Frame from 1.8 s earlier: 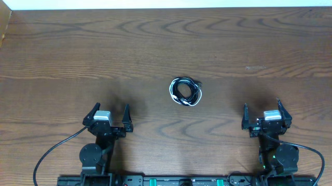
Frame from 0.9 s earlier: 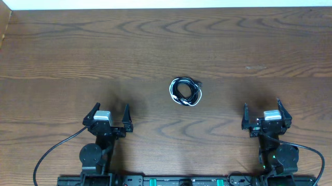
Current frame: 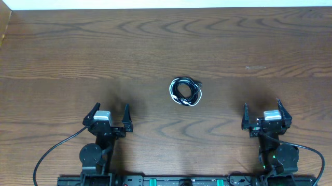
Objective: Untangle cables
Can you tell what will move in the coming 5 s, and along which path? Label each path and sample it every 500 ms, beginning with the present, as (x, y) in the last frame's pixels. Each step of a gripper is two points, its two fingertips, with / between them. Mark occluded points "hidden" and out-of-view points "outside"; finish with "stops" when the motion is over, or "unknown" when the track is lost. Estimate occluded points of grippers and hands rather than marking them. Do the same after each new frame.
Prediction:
left gripper: (99, 103)/(128, 104) (99, 103)/(128, 104) (99, 103)/(128, 104) (99, 103)/(128, 104) (109, 103)/(135, 105) (121, 100)/(137, 101) (133, 96)/(139, 97) (143, 87)/(145, 90) (144, 95)/(145, 97) (135, 98)/(136, 100) (128, 99)/(129, 102)
right gripper: (245, 103)/(278, 99) (245, 103)/(278, 99) (245, 103)/(278, 99) (245, 103)/(278, 99) (238, 104)/(270, 97) (232, 105)/(259, 91) (225, 105)/(248, 85) (210, 103)/(224, 84) (193, 108)/(198, 91) (182, 103)/(182, 87) (173, 99)/(170, 86)

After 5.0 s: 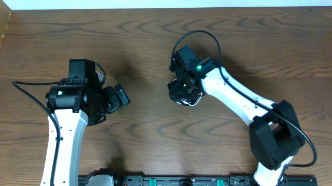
thin black cable: (187, 90) (187, 90) (187, 92) (179, 92) (176, 89) (181, 80) (186, 68) (189, 59) (183, 62) (176, 66) (176, 55)
white cable: (185, 93) (185, 93) (185, 94) (172, 94) (164, 90) (172, 87) (185, 87) (192, 86) (176, 85) (160, 85) (163, 82)
coiled black cable: (185, 91) (185, 91) (186, 92) (172, 93) (165, 93) (172, 89) (183, 82) (189, 78) (174, 85) (159, 92) (160, 86)
left gripper: (128, 99)/(129, 102) (128, 99)/(129, 102) (128, 99)/(129, 102) (128, 99)/(129, 102) (128, 99)/(129, 102) (129, 99)/(130, 102) (130, 99)/(131, 101) (131, 98)/(132, 101) (131, 98)/(132, 101) (131, 98)/(132, 101) (138, 95)/(139, 97)
right gripper: (173, 99)/(170, 86) (179, 97)/(176, 90) (179, 94)/(176, 90) (179, 86)/(177, 83) (184, 75)/(183, 72) (187, 61)/(186, 58) (188, 43)/(187, 40) (189, 29)/(188, 26) (190, 28)/(189, 24) (191, 26)/(190, 23) (183, 15)/(182, 12)

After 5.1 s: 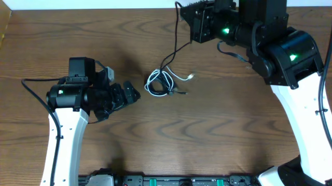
thin black cable: (176, 53) (179, 44) (192, 53) (220, 59) (202, 64) (199, 67) (192, 68) (191, 72) (191, 76) (192, 76) (186, 68)
white cable: (163, 81) (187, 86) (193, 89) stops
coiled black cable: (160, 84) (173, 89) stops
left gripper: (139, 95)/(140, 97) (141, 93)/(142, 96) (141, 93)/(142, 96) (141, 93)/(142, 96) (159, 88)/(161, 91) (155, 60)/(178, 71) (168, 51)/(189, 57) (174, 45)/(191, 51) (180, 41)/(192, 47) (184, 42)/(188, 45) (179, 32)/(181, 34)
right gripper: (182, 12)/(181, 9) (191, 1)/(190, 0) (196, 1)/(195, 0) (215, 11)/(214, 9) (197, 17)/(197, 14) (188, 21)/(187, 18) (178, 21)/(178, 18) (178, 25)/(177, 22) (178, 30)/(177, 26) (179, 32)/(180, 24) (197, 33)/(199, 24)

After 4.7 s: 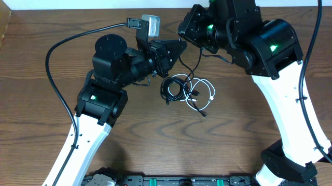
thin black cable: (192, 76) (182, 62) (171, 48) (147, 55) (123, 63) (143, 50) (114, 63) (97, 74) stops
left gripper: (185, 43)/(187, 45) (175, 25)/(177, 27) (165, 8)/(168, 9) (142, 11)/(145, 13) (118, 14)/(122, 16) (123, 5)/(126, 7) (68, 32)/(74, 39) (49, 57)/(58, 67) (59, 66)/(67, 76) (65, 75)/(72, 83) (61, 70)/(66, 77)
right gripper: (179, 34)/(181, 24) (209, 33)/(211, 24) (238, 33)/(241, 25) (237, 34)/(240, 26) (236, 36)/(240, 27) (229, 38)/(232, 30) (226, 38)/(230, 29) (217, 43)/(220, 30) (202, 51)/(205, 32) (197, 54)/(200, 32) (195, 54)/(198, 32)

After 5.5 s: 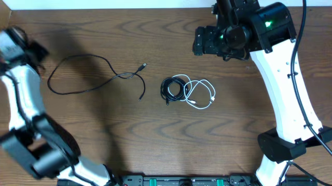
thin black cable: (97, 74) (97, 74) (97, 74) (97, 74) (97, 74) (97, 74) (101, 68) (122, 54) (153, 39) (113, 36) (81, 44)
left gripper: (41, 47)/(48, 54) (37, 33)/(44, 41) (56, 58)/(61, 66) (54, 69)/(59, 77) (52, 74)/(56, 82) (53, 76)/(56, 83) (49, 66)/(51, 70) (76, 38)/(78, 41) (125, 5)/(128, 7) (63, 8)/(65, 11) (38, 31)/(44, 39)
right gripper: (194, 53)/(197, 31) (189, 55)/(192, 32) (187, 60)/(188, 37) (186, 59)/(187, 36) (186, 58)/(187, 35) (185, 57)/(186, 34) (184, 57)/(186, 34) (186, 59)/(186, 35) (189, 62)/(188, 39) stops

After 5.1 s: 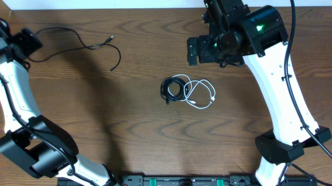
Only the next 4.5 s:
left gripper: (35, 36)/(42, 45) (79, 40)/(85, 50) (140, 48)/(143, 60) (170, 66)/(171, 79) (173, 76)/(174, 88) (159, 71)/(161, 81) stops
right gripper: (189, 64)/(188, 40) (190, 66)/(189, 42) (204, 59)/(203, 37) (212, 62)/(211, 41) (211, 68)/(211, 49) (203, 73)/(204, 57) (196, 79)/(201, 64) (193, 82)/(197, 70) (194, 83)/(198, 73) (194, 84)/(197, 76)

